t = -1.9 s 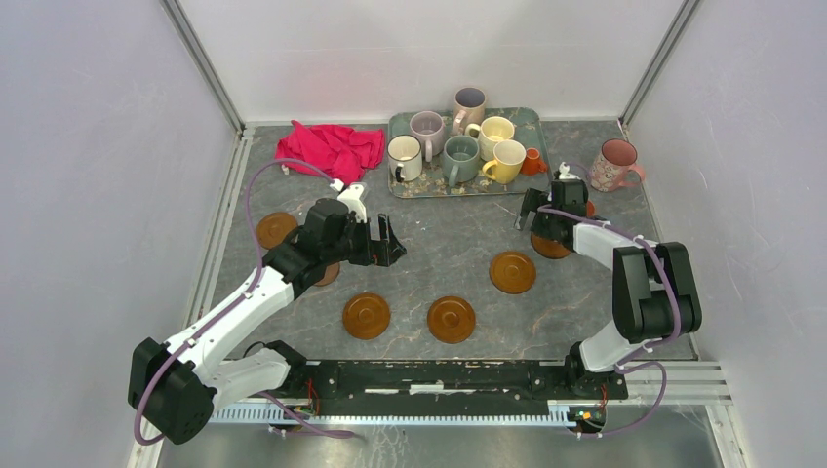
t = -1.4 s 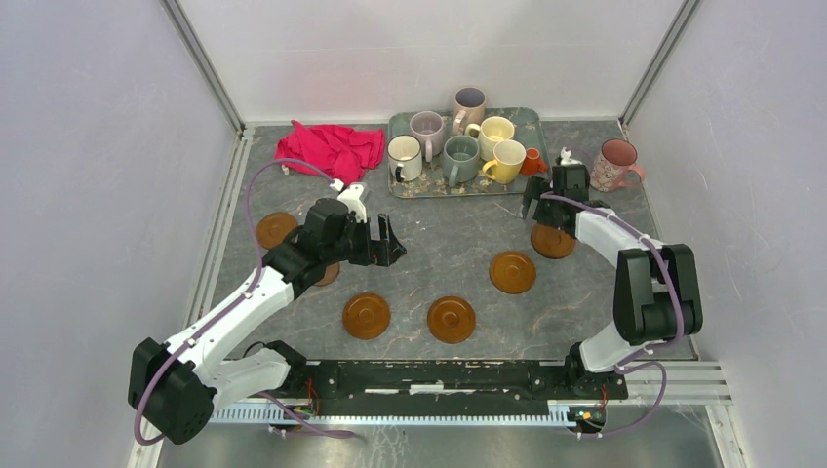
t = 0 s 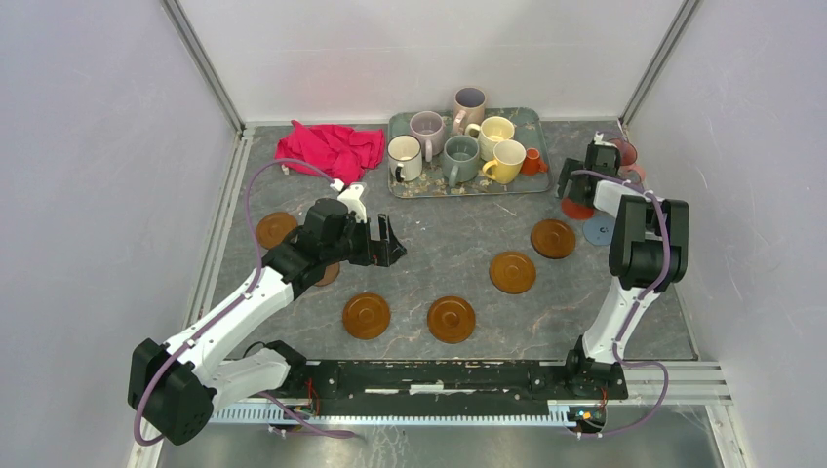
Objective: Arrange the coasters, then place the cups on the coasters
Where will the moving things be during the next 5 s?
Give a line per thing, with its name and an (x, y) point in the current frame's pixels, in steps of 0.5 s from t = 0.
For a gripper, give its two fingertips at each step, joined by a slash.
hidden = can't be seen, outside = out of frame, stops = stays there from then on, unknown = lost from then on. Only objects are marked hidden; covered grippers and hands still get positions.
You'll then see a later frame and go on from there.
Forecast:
red coaster: (578, 208) (578, 208) (578, 208) (573, 208) (554, 209) (532, 209) (522, 210) (521, 211) (525, 209) (523, 209) (514, 210)
robot's right gripper: (563, 194)/(595, 203) (562, 196)/(594, 204) (567, 199)/(598, 209) (561, 199)/(592, 209) (535, 200)/(566, 205) (507, 201)/(537, 202) (498, 205)/(529, 204) (503, 206)/(535, 206) (509, 199)/(541, 200) (514, 201)/(545, 203) (496, 207)/(527, 206)

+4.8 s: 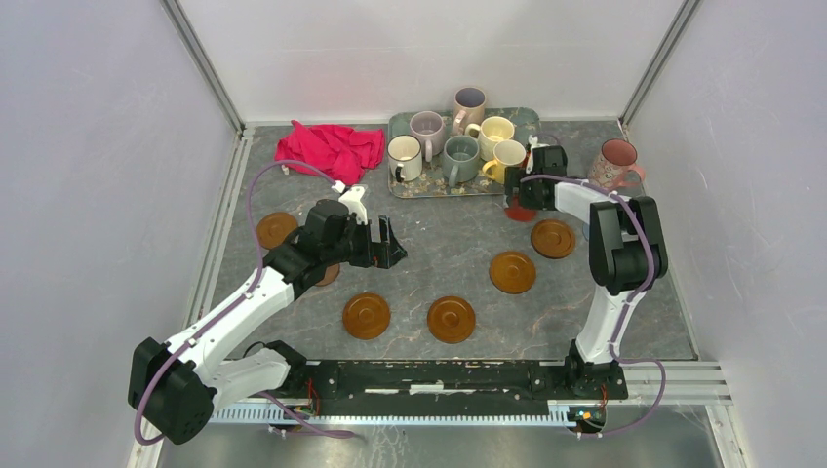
red coaster: (521, 209) (499, 211) (464, 222) (428, 241) (402, 256) (394, 261) stops
robot's left gripper: (375, 249)/(405, 253) (375, 249)/(405, 253) (369, 246)/(400, 248) (313, 237)/(350, 231) (270, 240)/(308, 225) (269, 240)/(307, 225) (269, 240)/(308, 225) (270, 240)/(308, 224) (270, 240)/(308, 225) (272, 240)/(310, 224) (300, 231)/(337, 221)
robot's right gripper: (504, 204)/(535, 205) (482, 210)/(513, 207) (450, 222)/(479, 215) (410, 246)/(437, 233) (383, 263)/(409, 246) (379, 267)/(405, 249) (374, 266)/(401, 248) (374, 266)/(400, 248) (374, 269)/(400, 250) (378, 263)/(405, 245) (448, 229)/(481, 219)

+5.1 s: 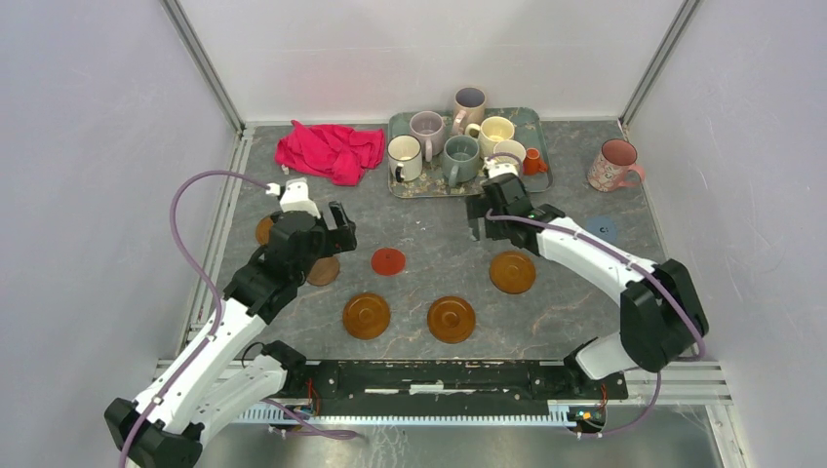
blue coaster: (600, 230) (600, 230) (600, 230) (599, 230) (597, 228) (588, 218) (579, 209) (577, 207) (561, 204) (549, 204) (544, 205)
robot's left gripper: (315, 229)/(352, 223) (335, 228)/(370, 227) (338, 229)/(373, 229) stops
robot's right gripper: (475, 230)/(510, 225) (550, 220)/(586, 229) (576, 223)/(609, 239) (585, 222)/(615, 240) (586, 222)/(614, 238) (577, 210)/(604, 223) (563, 203)/(594, 213) (563, 202)/(593, 212) (548, 199)/(575, 206) (515, 203)/(542, 205) (514, 205)/(546, 206)

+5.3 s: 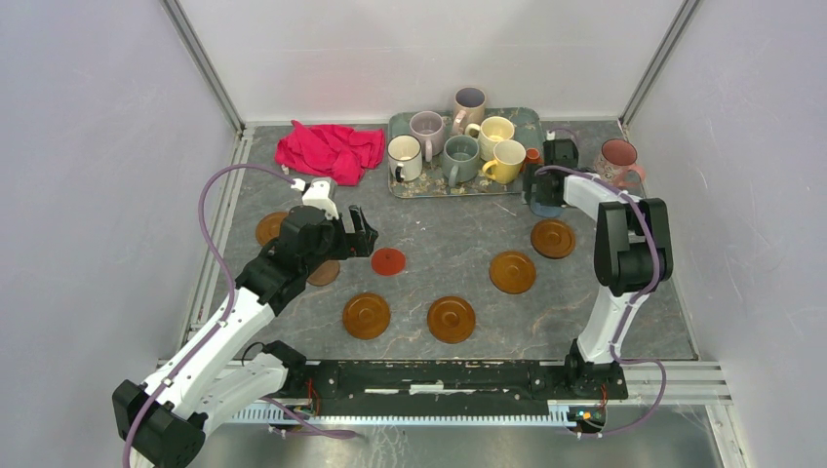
blue coaster: (547, 206) (545, 206) (539, 206) (520, 209) (483, 223) (457, 246) (449, 260) stops
robot's right gripper: (531, 202)/(564, 204) (529, 203)/(560, 207) (523, 203)/(555, 205) (507, 205)/(536, 205) (466, 223)/(494, 216) (442, 256)/(468, 243) (434, 269)/(460, 254) (431, 276)/(457, 260) stops

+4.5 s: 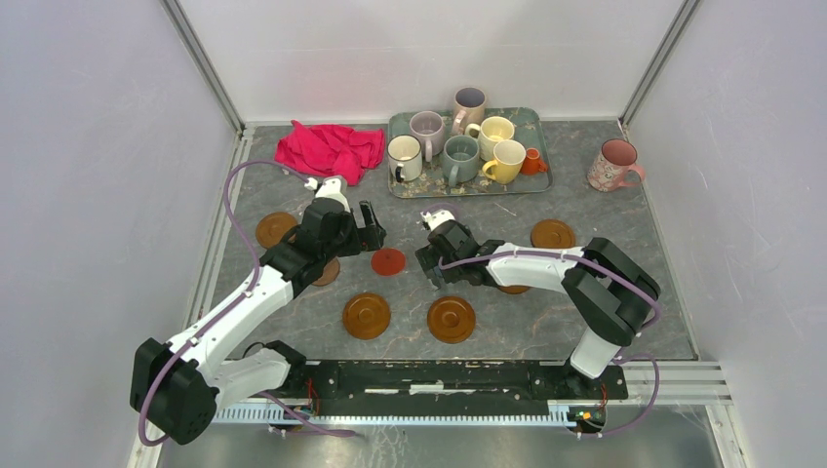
robot's left gripper: (350, 237)/(383, 232) (350, 237)/(383, 232) (349, 236)/(382, 231) (349, 232)/(382, 227) (349, 226)/(383, 224) (376, 190)/(410, 189) (390, 170)/(419, 173) (394, 176)/(413, 179) (402, 178)/(406, 178) (400, 181)/(405, 182) (393, 179)/(397, 180)
robot's right gripper: (433, 278)/(462, 262) (431, 277)/(460, 260) (436, 265)/(467, 249) (469, 243)/(505, 235) (478, 217)/(515, 215) (485, 205)/(524, 202) (489, 212)/(527, 205) (490, 218)/(528, 209) stops

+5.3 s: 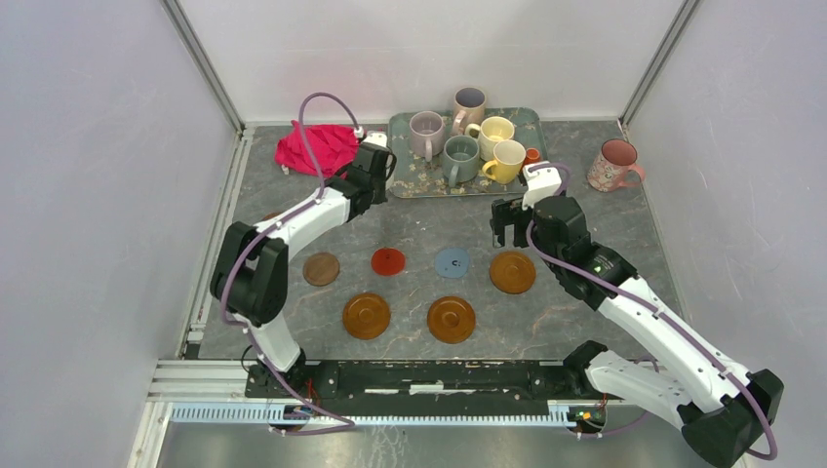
white mug with black rim: (376, 164) (327, 189) (300, 192) (287, 196) (286, 199) (286, 199) (283, 200) hidden (265, 219) stops
robot's left gripper: (371, 189)/(376, 190) (313, 210)/(318, 208) (281, 222)/(285, 219) (280, 232)/(284, 229) (280, 238)/(283, 235) (278, 240)/(286, 234) (270, 242)/(291, 225) (266, 235)/(294, 212) (311, 225)/(345, 212) (367, 179)/(401, 172) (400, 148)/(432, 144)
robot's right gripper: (491, 220)/(530, 209) (485, 229)/(522, 216) (480, 234)/(515, 220) (478, 236)/(514, 220) (478, 237)/(514, 221) (478, 238)/(513, 221) (478, 238)/(513, 221) (478, 238)/(514, 221) (482, 236)/(519, 221) (487, 231)/(526, 220) (495, 228)/(535, 219)

